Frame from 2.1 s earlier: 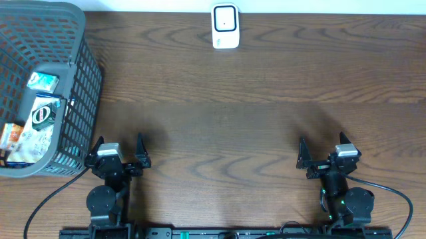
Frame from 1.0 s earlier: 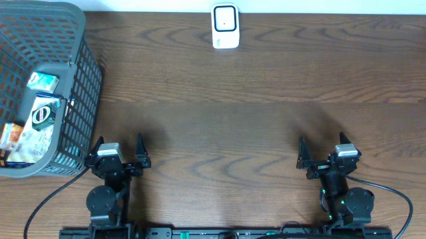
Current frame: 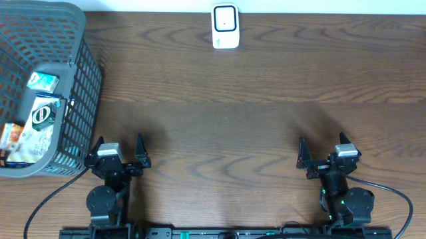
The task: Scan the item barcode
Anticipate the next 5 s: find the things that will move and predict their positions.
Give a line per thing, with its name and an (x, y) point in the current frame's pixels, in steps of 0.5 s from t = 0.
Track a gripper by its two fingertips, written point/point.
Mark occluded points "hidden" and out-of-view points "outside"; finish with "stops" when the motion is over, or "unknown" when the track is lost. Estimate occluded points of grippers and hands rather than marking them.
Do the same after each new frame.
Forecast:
robot's left gripper: (104, 138)/(139, 135) (99, 126)/(142, 137) (60, 79)/(116, 92) outside outside (15, 144)/(35, 119) (24, 152)/(40, 127) (2, 113)/(22, 83) (32, 136)/(57, 114) (32, 133)/(58, 113) (38, 128)/(64, 110)

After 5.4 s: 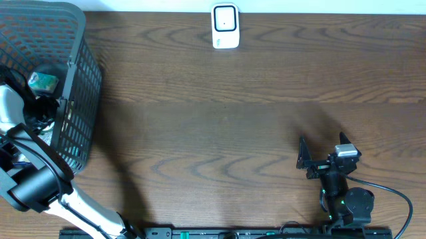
dark green box with round white logo: (45, 121) (44, 118) (44, 118) (44, 120) (43, 121) hidden hidden hidden (240, 88) stops
robot's left gripper: (41, 132)/(62, 117) (6, 108)/(26, 87) outside/(19, 77) (32, 126)/(59, 106) (37, 128)/(58, 113) (20, 115)/(37, 99) (17, 57)/(27, 35) (168, 47)/(186, 36) (232, 78)/(250, 74) (225, 74)/(252, 68) (65, 41)/(98, 15)

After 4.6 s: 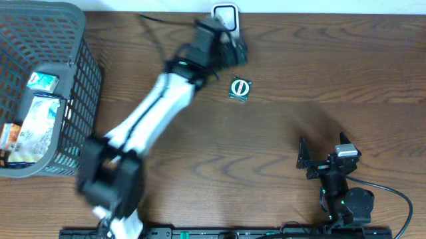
white snack bag with blue edges: (35, 130) (35, 130) (35, 130) (35, 130) (35, 130) (35, 130) (35, 130) (78, 88) (121, 46) (205, 68) (214, 90)
robot's left gripper: (211, 47)/(241, 39) (18, 64)/(43, 30) (2, 115)/(23, 85) (23, 129)/(53, 109) (34, 138)/(66, 123) (34, 134)/(66, 122) (38, 130)/(39, 130) outside (90, 19)/(91, 18) (206, 56)/(207, 55) (200, 72)/(218, 66)

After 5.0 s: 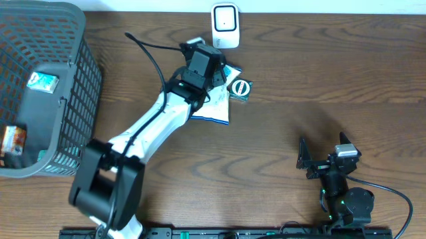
teal soft pouch: (59, 157) (59, 157) (59, 157) (59, 157) (59, 157) (59, 157) (59, 157) hidden (42, 80) (117, 87) (178, 95)
robot's left gripper: (200, 72)/(218, 66) (87, 35)/(115, 19) outside/(16, 102) (38, 145)/(55, 115) (58, 160)/(70, 132) (59, 170)/(68, 142) (61, 162)/(64, 152) (14, 127)/(14, 121) (50, 84)/(51, 79) (141, 75)/(145, 73) (181, 98)/(187, 97)

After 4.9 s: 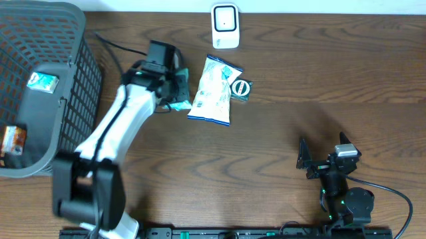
teal soft pouch: (177, 92) (180, 107) stops
small teal tissue pack: (43, 82) (43, 82) hidden (43, 82) hidden hidden hidden hidden hidden (19, 56) (61, 35)
robot's left gripper: (178, 93)/(182, 92) (176, 94)/(205, 91) (62, 62)/(96, 43) (17, 93)/(32, 59) (30, 89)/(41, 57) (42, 94)/(53, 66) (39, 106)/(48, 78) (43, 97)/(51, 70) (48, 84)/(49, 82) (22, 66)/(23, 64) (67, 43)/(68, 41)

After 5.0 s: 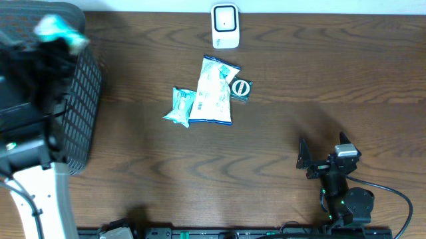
small teal tissue pack: (61, 35) (206, 52) (250, 95) (256, 106) stops
robot's left gripper: (67, 43)/(68, 41) (209, 59)/(211, 59) (256, 93)/(264, 92) (233, 75)/(247, 69) (168, 48)/(196, 44) outside/(9, 52) outside/(23, 116) (8, 142)/(39, 133) (3, 142)/(34, 132) (23, 141)/(32, 138) (14, 99)/(16, 97)

